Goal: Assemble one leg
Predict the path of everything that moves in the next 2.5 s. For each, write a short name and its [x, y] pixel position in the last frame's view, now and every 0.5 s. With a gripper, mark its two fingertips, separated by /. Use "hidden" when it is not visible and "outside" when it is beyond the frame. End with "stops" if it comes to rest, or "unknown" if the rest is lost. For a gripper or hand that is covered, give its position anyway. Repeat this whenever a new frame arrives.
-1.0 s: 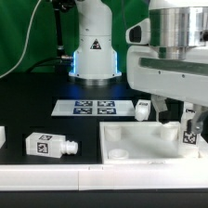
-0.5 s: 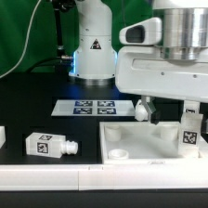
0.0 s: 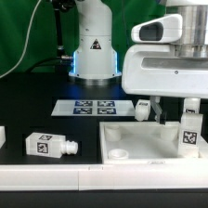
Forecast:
gripper: [167, 124]/outside [175, 124]/outside [185, 126]/[204, 129] [184, 124]/[201, 130] [185, 124]/[190, 131] [187, 123]/[186, 130]

